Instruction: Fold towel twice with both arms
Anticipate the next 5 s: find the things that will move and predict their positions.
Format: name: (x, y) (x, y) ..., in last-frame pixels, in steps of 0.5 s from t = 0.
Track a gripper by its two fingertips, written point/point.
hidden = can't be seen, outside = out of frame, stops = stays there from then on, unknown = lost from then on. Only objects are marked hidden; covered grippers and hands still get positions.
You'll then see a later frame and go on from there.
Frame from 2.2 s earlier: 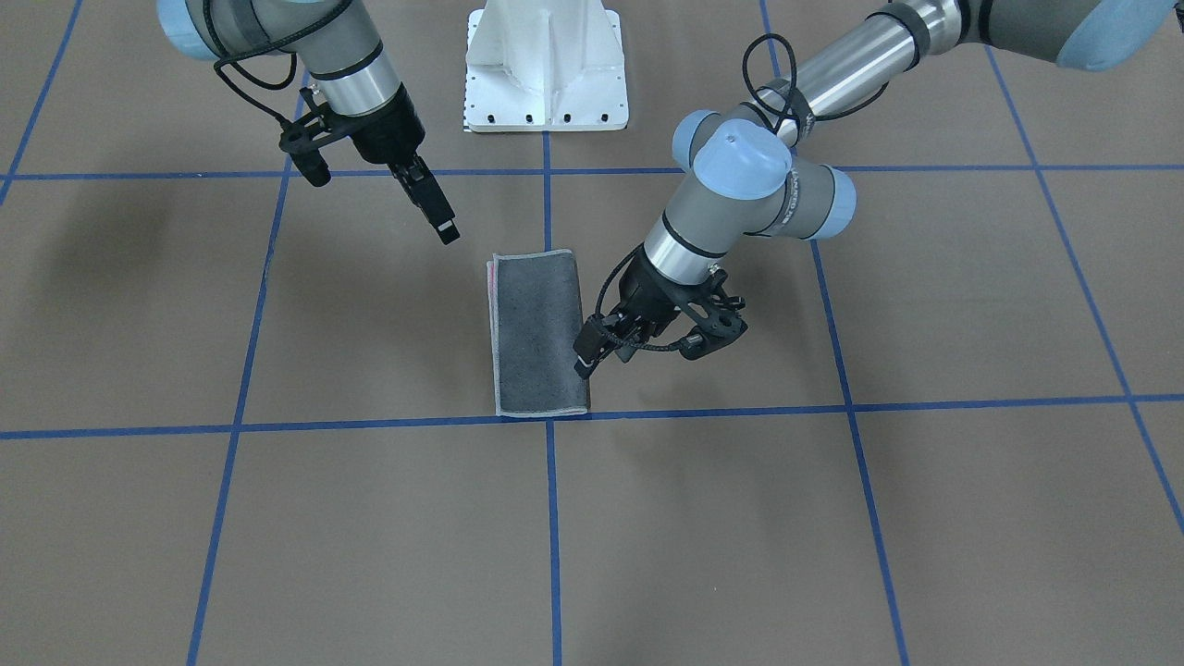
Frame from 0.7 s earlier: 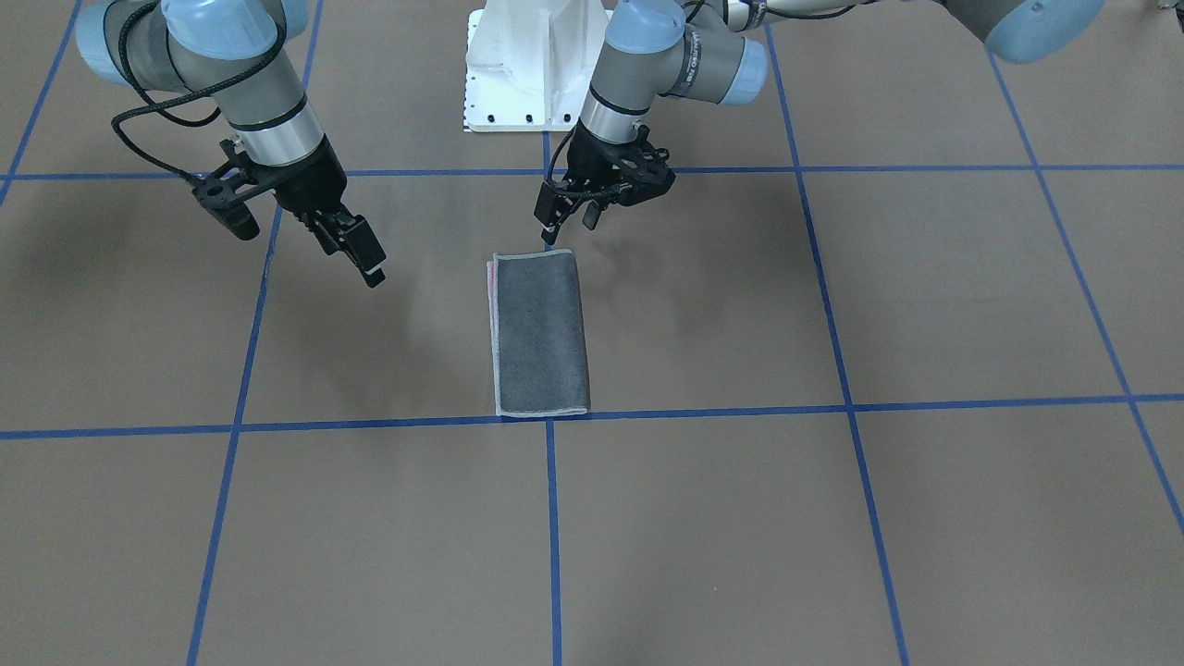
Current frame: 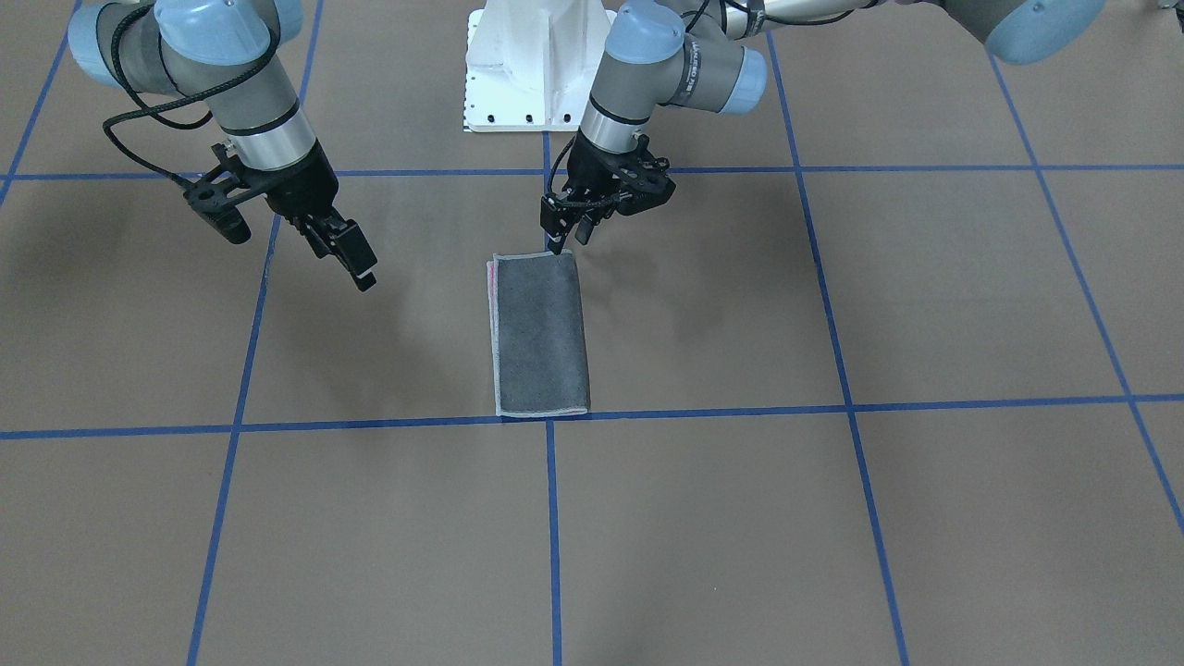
robot's left gripper: (577, 245)/(552, 253) (576, 258)/(552, 266) (569, 261)/(546, 269) (571, 260)/(548, 267) (571, 256)/(548, 263) (571, 255)/(548, 263) (570, 254)/(548, 261) (568, 255)/(551, 261) (559, 258)/(559, 258) (558, 252)/(558, 252) (581, 236)/(580, 236)

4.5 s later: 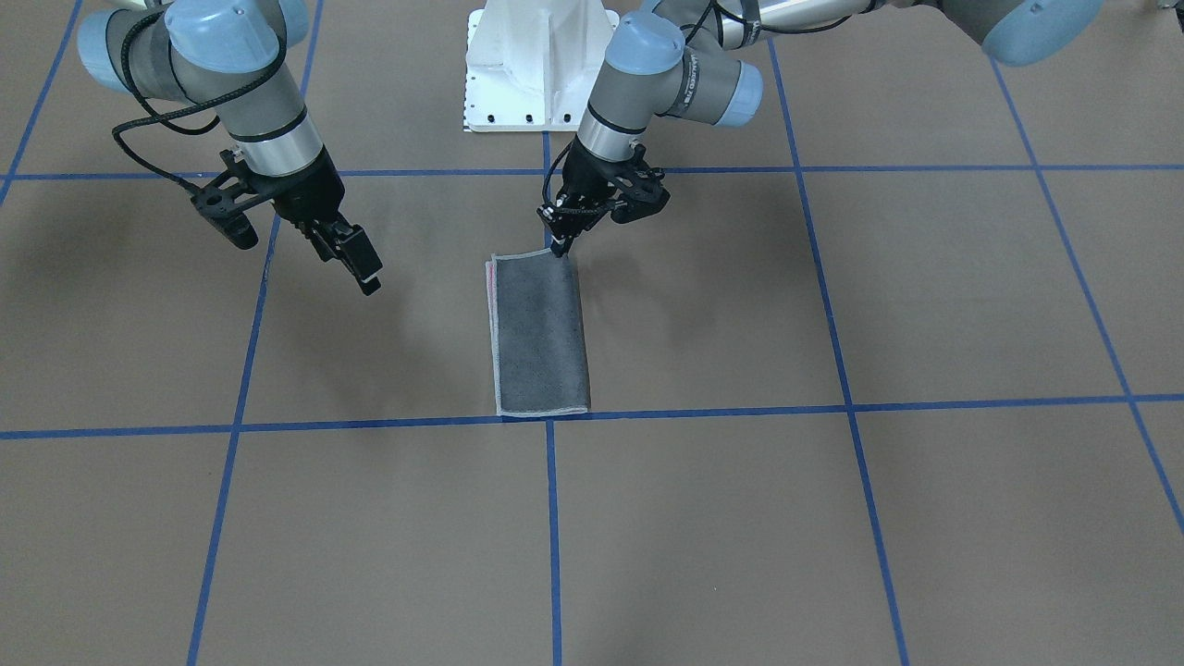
gray towel with pink underside: (538, 333) (547, 318) (552, 315) (550, 331) (548, 346) (548, 353) (548, 356) (548, 357) (548, 357) (554, 355) (562, 353)
robot's left gripper: (557, 252)/(556, 253) (580, 236)/(580, 236) (572, 230)/(572, 231) (560, 283)/(559, 283) (557, 343)/(557, 344) (556, 374)/(555, 374) (574, 383)/(560, 391) (603, 381)/(555, 408) (593, 375)/(544, 401) (577, 366)/(529, 388) (591, 361)/(544, 384)
robot's right gripper: (373, 291)/(334, 259) (371, 291)/(332, 259) (370, 292)/(331, 260) (367, 294)/(329, 262) (366, 296)/(327, 263) (366, 297)/(328, 264) (367, 297)/(328, 264) (372, 297)/(333, 265) (401, 309)/(362, 276) (374, 314)/(336, 280) (373, 315)/(334, 280)

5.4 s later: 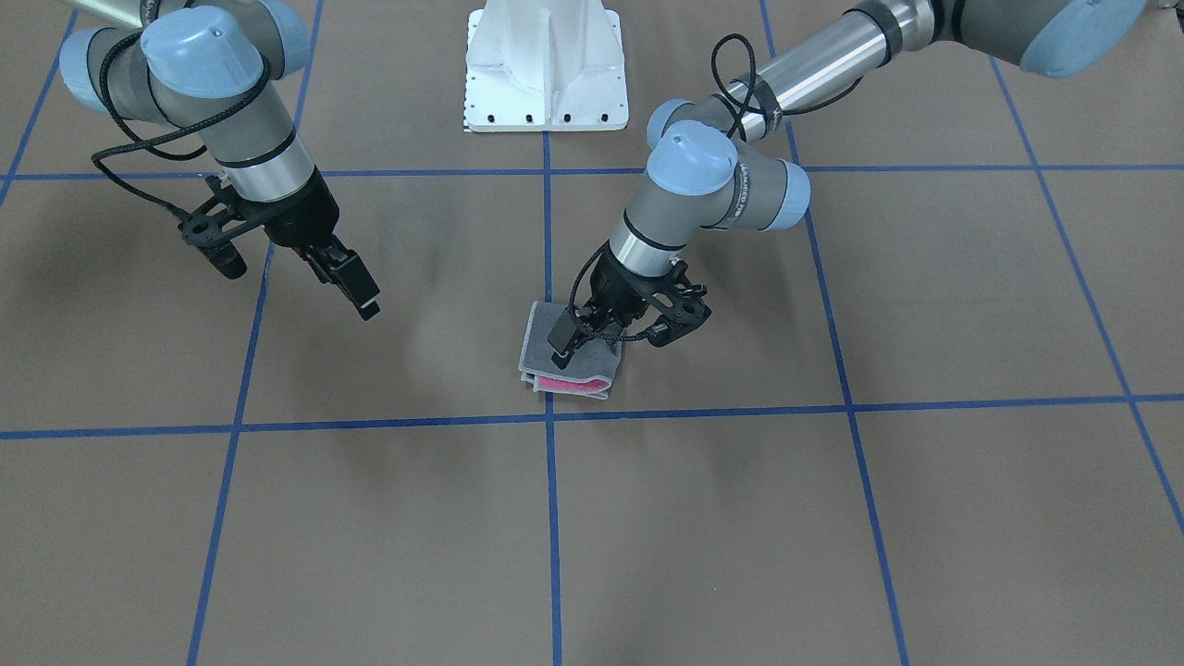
robot's left gripper: (604, 344)/(558, 366) (600, 338)/(554, 358) (603, 356)/(557, 379) (604, 378)/(557, 402) (603, 393)/(554, 418) (610, 405)/(562, 431) (633, 414)/(584, 441) (796, 385)/(752, 404) (1009, 351)/(953, 350) (1182, 314)/(1109, 305) outside/(1169, 257)
robot's right gripper: (372, 315)/(334, 281) (372, 315)/(333, 281) (372, 315)/(333, 280) (370, 317)/(331, 282) (369, 320)/(330, 284) (371, 321)/(332, 286) (360, 327)/(321, 291) (292, 347)/(247, 312) (167, 350)/(103, 330) (3, 324)/outside outside

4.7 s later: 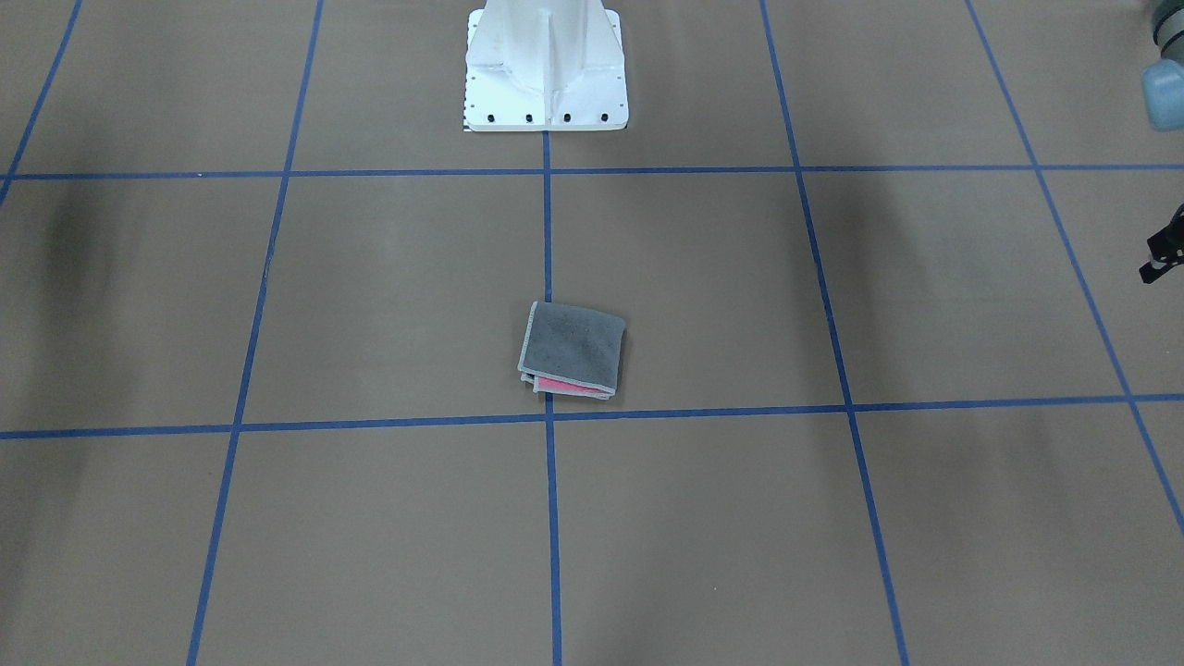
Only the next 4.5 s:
robot's left gripper: outside/(1146, 277) outside/(1172, 249) outside/(1169, 249) outside/(1170, 249) outside/(1172, 248) outside/(1173, 248) outside/(1173, 248) outside/(1173, 249) outside/(1182, 256) outside

